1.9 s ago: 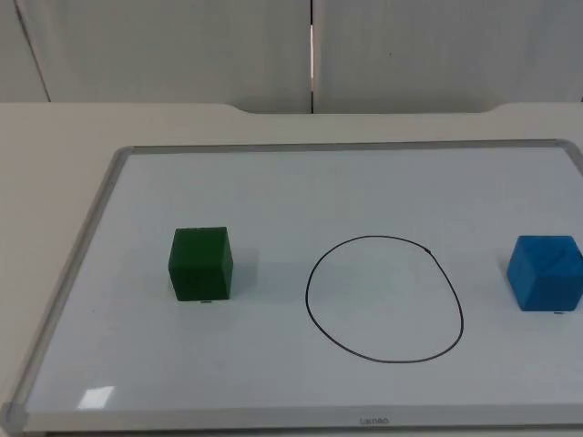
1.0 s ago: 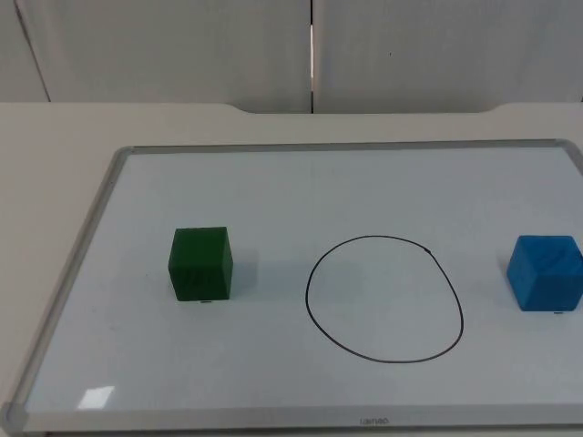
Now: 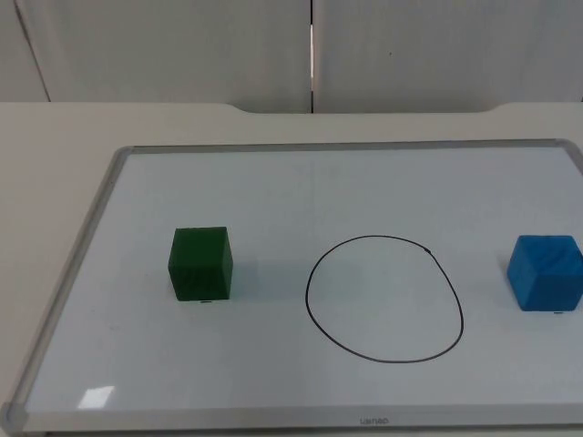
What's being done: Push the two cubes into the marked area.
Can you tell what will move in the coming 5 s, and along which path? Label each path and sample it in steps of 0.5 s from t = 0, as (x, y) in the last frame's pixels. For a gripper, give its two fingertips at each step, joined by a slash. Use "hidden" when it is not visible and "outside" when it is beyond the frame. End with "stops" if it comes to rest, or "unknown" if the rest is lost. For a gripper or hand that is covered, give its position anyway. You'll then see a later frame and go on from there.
robot's left gripper: outside (84, 149)/(84, 149) (144, 202)/(144, 202) (137, 201)/(137, 201) (100, 207)/(100, 207) (137, 243)/(137, 243) (142, 255)/(142, 255) (158, 258)/(158, 258) (158, 260)/(158, 260) (174, 264)/(174, 264) (181, 265)/(181, 265)

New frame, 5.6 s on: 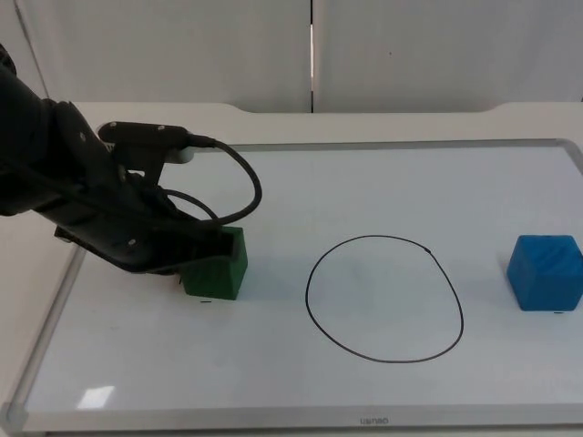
green cube: (214, 262) (222, 264) (248, 269) (256, 271) (266, 273) (278, 275) (290, 278) (299, 280) (301, 280) (306, 281) (321, 282)
robot's left gripper: (187, 267)/(187, 267) (195, 269)/(195, 269) (219, 277)/(219, 277) (223, 281)/(223, 281) (237, 287)/(237, 287) (252, 294)/(252, 294) (260, 298)/(260, 298) (269, 302)/(269, 302) (269, 302)/(269, 302) (279, 304)/(279, 304) (284, 304)/(284, 304)

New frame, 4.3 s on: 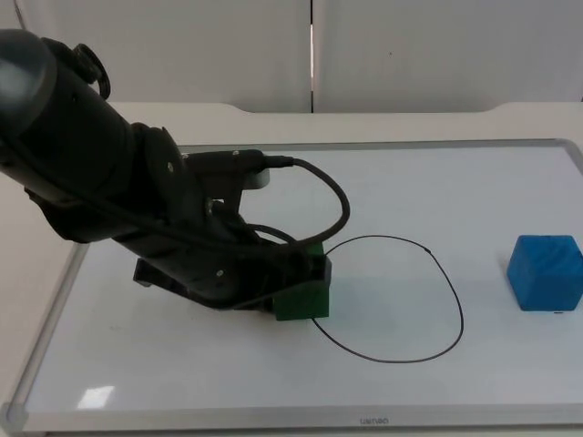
green cube: (301, 280) (315, 282) (330, 282) (339, 281) (342, 281) stops
robot's left gripper: (271, 303)/(271, 303) (281, 304)/(281, 304) (307, 298)/(307, 298) (307, 295)/(307, 295) (314, 292)/(314, 292) (315, 291)/(315, 291) (309, 288)/(309, 288) (220, 234)/(220, 234) (64, 109)/(64, 109) outside outside

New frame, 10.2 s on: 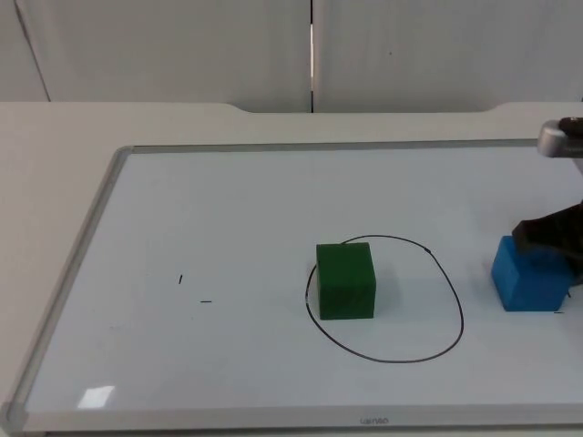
blue cube: (532, 273) (527, 274) (512, 275) (493, 278) (478, 281) (458, 285) (447, 287) (427, 289) (417, 291) stops
robot's right gripper: outside (578, 278)/(578, 278) (561, 271)/(561, 271) (540, 271)/(540, 271) (521, 270)/(521, 270) (506, 272)/(506, 272) (499, 279)/(499, 279) (475, 286)/(475, 286) (473, 281)/(473, 281) outside outside

